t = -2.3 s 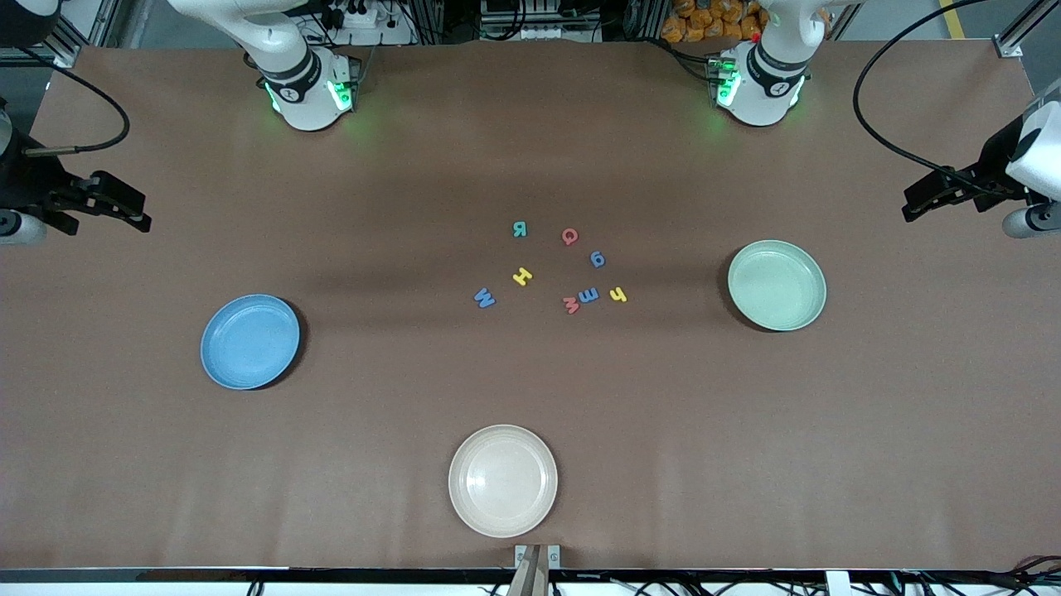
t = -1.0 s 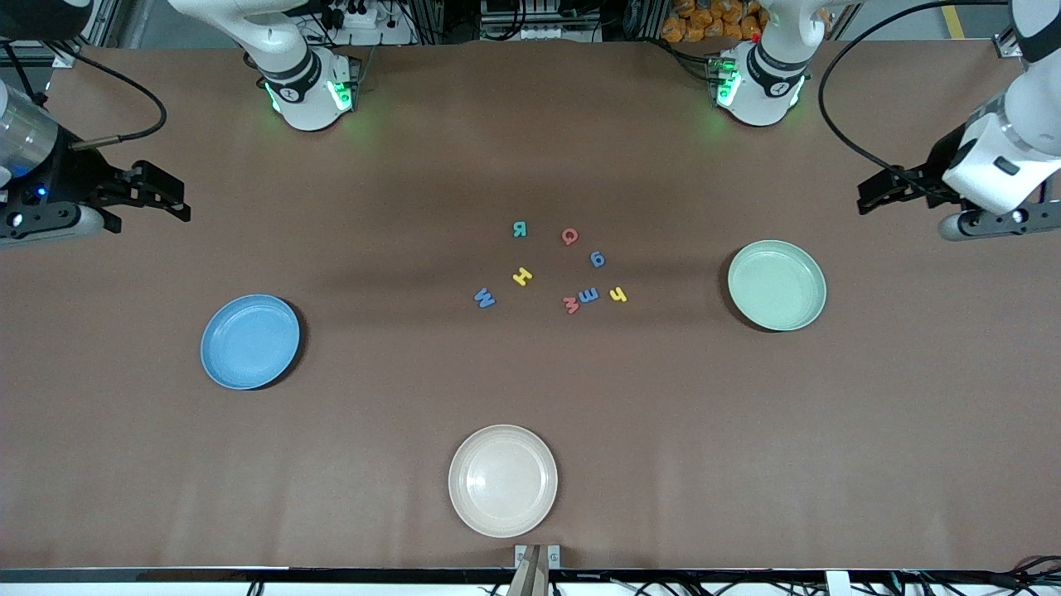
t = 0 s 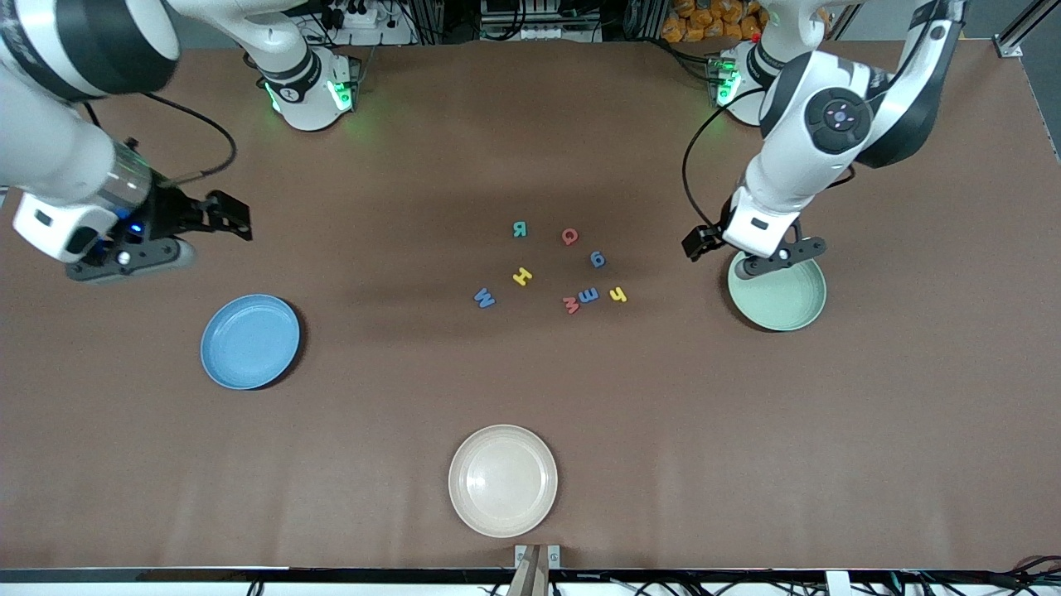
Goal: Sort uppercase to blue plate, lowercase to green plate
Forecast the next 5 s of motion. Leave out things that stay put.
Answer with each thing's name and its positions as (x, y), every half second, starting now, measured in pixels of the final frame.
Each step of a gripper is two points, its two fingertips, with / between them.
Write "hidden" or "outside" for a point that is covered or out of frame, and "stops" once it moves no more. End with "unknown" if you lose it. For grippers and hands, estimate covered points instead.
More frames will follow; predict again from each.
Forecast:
robot's left gripper: (695, 258)/(741, 243) (655, 271)/(697, 256) (622, 280)/(663, 265) (614, 299)/(653, 283) (600, 303)/(638, 286) (606, 308)/(639, 294) (605, 312)/(635, 298) (607, 310)/(633, 297) (607, 309)/(630, 296) (601, 301)/(623, 289) (603, 298)/(617, 291)
robot's right gripper: (188, 248)/(247, 235) (276, 280)/(331, 270) (354, 302)/(403, 291) (387, 307)/(432, 296) (430, 304)/(472, 299) (464, 297)/(498, 293) (470, 304)/(500, 298) (475, 306)/(502, 298) (478, 306)/(493, 301) (461, 303)/(477, 299) (422, 307)/(439, 303)

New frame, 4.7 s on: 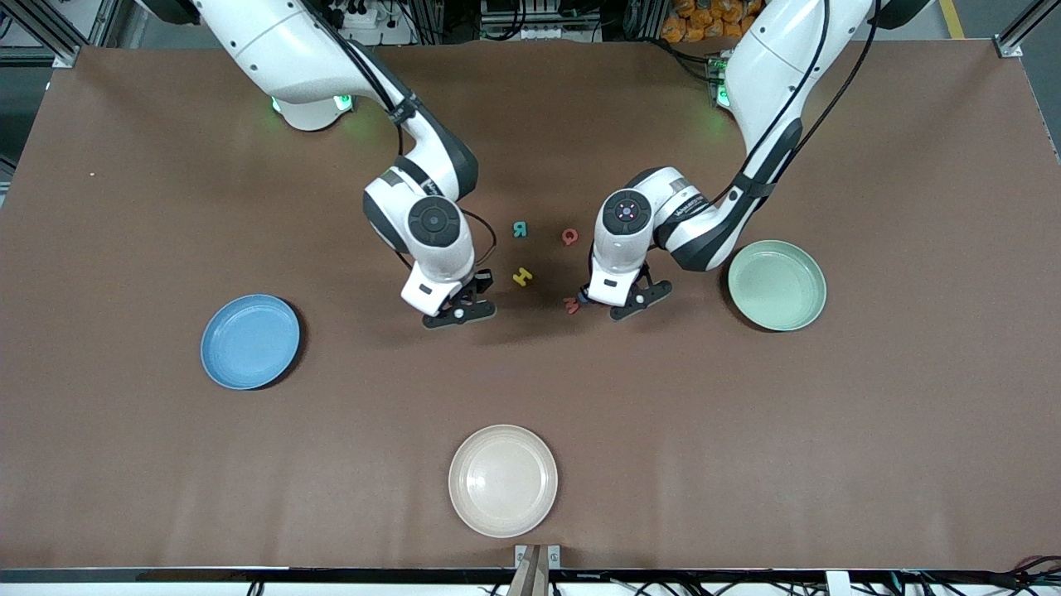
blue letter W: hidden hidden (293, 346) hidden hidden hidden (269, 329) stops
robot's left gripper: (602, 300)/(620, 290) (605, 297)/(615, 292) (638, 292)/(649, 287) (716, 278)/(728, 276) (756, 268)/(769, 266) (748, 276)/(784, 270) (706, 287)/(752, 280) (637, 275)/(681, 263) (587, 262)/(628, 247) (582, 255)/(621, 243) (584, 252)/(618, 243)
robot's right gripper: (450, 301)/(466, 297) (376, 315)/(393, 311) (301, 322)/(318, 317) (258, 324)/(275, 319) (240, 328)/(257, 325) (234, 334)/(267, 326) (215, 334)/(264, 321) (232, 313)/(285, 294) (217, 286)/(272, 268) (212, 280)/(267, 262) (232, 270)/(287, 253)

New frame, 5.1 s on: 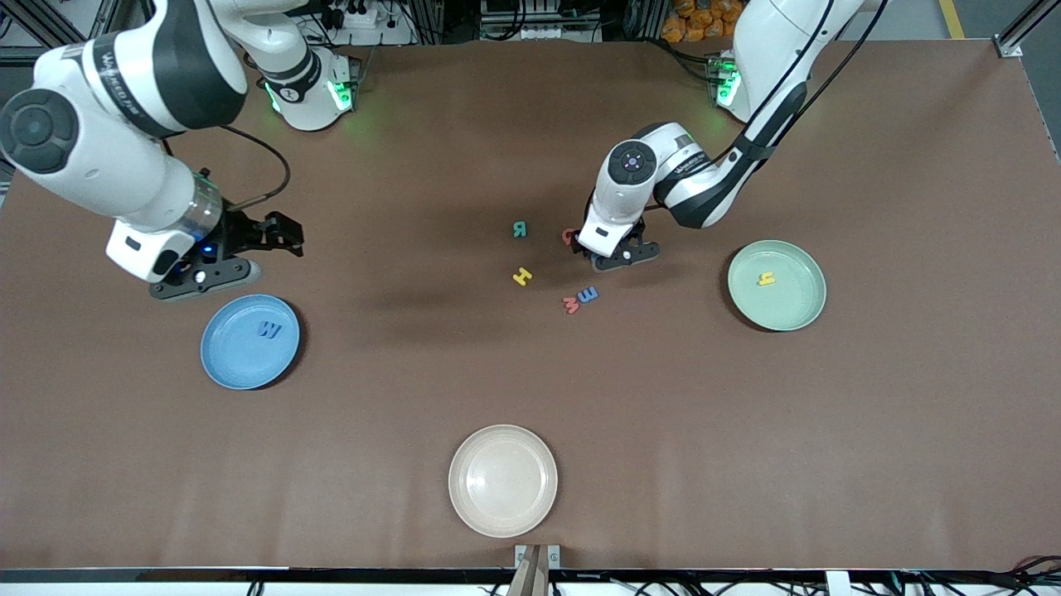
robot's left gripper: (584, 253)/(618, 244) (591, 263)/(622, 254) (586, 265)/(614, 256) (589, 264)/(607, 258) (593, 263)/(604, 259) (615, 267)/(627, 264) (688, 271)/(701, 271) (764, 273)/(777, 275) (757, 277)/(795, 280) (728, 290)/(777, 291) (700, 292)/(747, 292)
robot's right gripper: (243, 266)/(298, 252) (304, 252)/(354, 246) (335, 244)/(375, 241) (381, 235)/(396, 234) (427, 228)/(431, 228) (456, 219)/(490, 215) (489, 214)/(520, 207) (503, 218)/(529, 213) (506, 226)/(531, 221) stops

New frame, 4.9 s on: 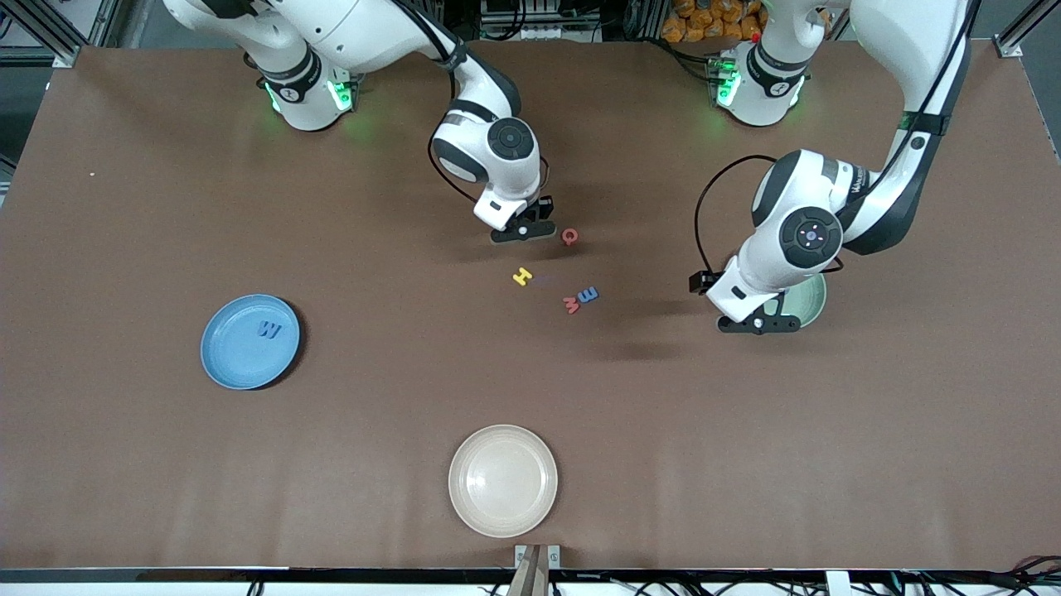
teal letter R: hidden hidden hidden (380, 301) (359, 310) (320, 326) (281, 343) stops
robot's left gripper: (702, 292)/(750, 291) (680, 298)/(728, 305) (685, 311)/(727, 339) (648, 308)/(684, 342) (596, 297)/(621, 331) (584, 296)/(602, 328) (577, 288)/(592, 316) (581, 281)/(594, 306) (585, 291)/(590, 302) (614, 290)/(620, 300) (722, 279)/(728, 290)
robot's right gripper: (507, 228)/(531, 224) (508, 231)/(529, 227) (502, 240)/(514, 238) (437, 277)/(451, 275) (328, 310)/(342, 308) (254, 326)/(269, 325) (246, 339)/(262, 338) (231, 341)/(268, 341) (241, 321)/(275, 320) (344, 297)/(371, 292) (444, 283)/(471, 269)

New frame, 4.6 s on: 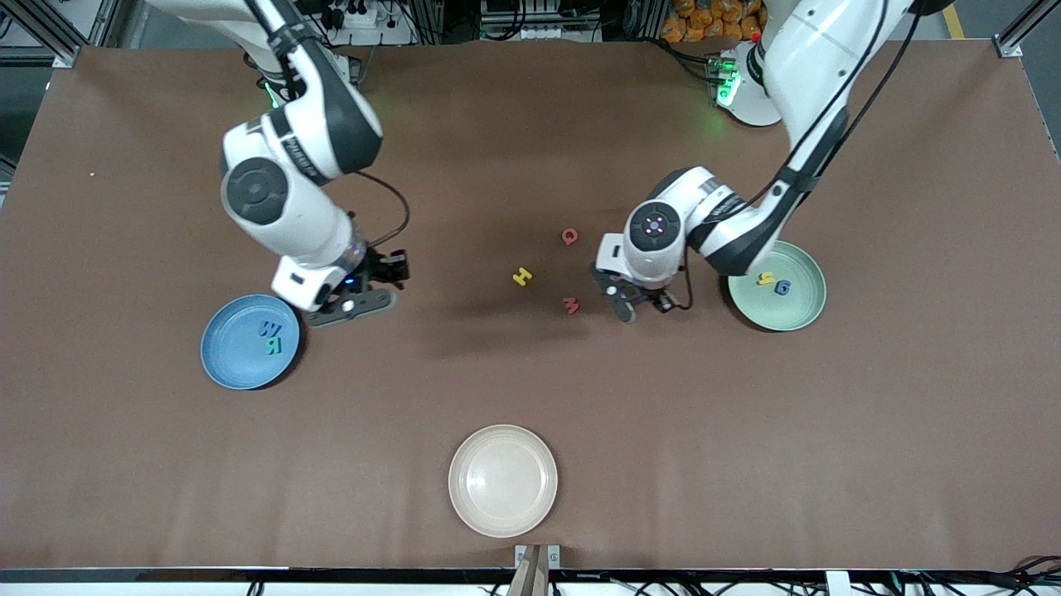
yellow uppercase H: (522, 276) hidden hidden hidden hidden hidden hidden hidden (418, 301) (325, 315) (254, 329)
robot's left gripper: (644, 288)/(651, 298) (747, 279)/(753, 290) (767, 261)/(772, 272) (776, 275)/(784, 290) (785, 276)/(807, 308) (785, 295)/(825, 331) (757, 325)/(808, 347) (738, 338)/(792, 357) (679, 321)/(732, 324) (595, 302)/(641, 294) (561, 305)/(603, 295)
robot's right gripper: (373, 292)/(400, 285) (468, 285)/(495, 269) (497, 282)/(522, 263) (506, 286)/(530, 266) (506, 288)/(529, 268) (507, 288)/(529, 270) (512, 285)/(527, 272) (503, 294)/(515, 285) (402, 302)/(417, 294) (271, 317)/(287, 313) (222, 323)/(246, 320)

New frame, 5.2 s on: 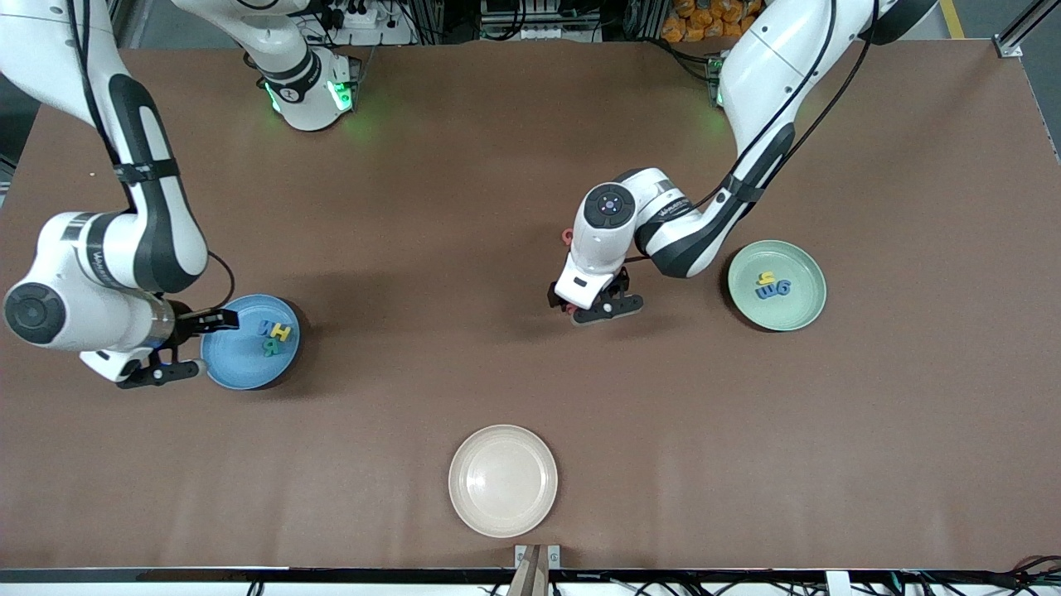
red letter k: (570, 305) hidden hidden hidden hidden hidden hidden hidden hidden hidden (761, 280)
robot's left gripper: (563, 308)/(604, 298) (557, 308)/(595, 295) (557, 306)/(585, 297) (559, 311)/(581, 302) (563, 311)/(576, 306) (604, 324)/(615, 321) (710, 303)/(723, 304) (731, 274)/(744, 276) (764, 276)/(778, 280) (755, 278)/(800, 284) (826, 294)/(881, 287)
robot's right gripper: (196, 330)/(232, 324) (184, 334)/(222, 326) (178, 309)/(220, 298) (128, 281)/(176, 269) (92, 264)/(143, 251) (79, 249)/(133, 238) (158, 238)/(210, 229) (334, 238)/(382, 227) (464, 240)/(504, 231) (523, 238)/(559, 232) (542, 239)/(576, 233)

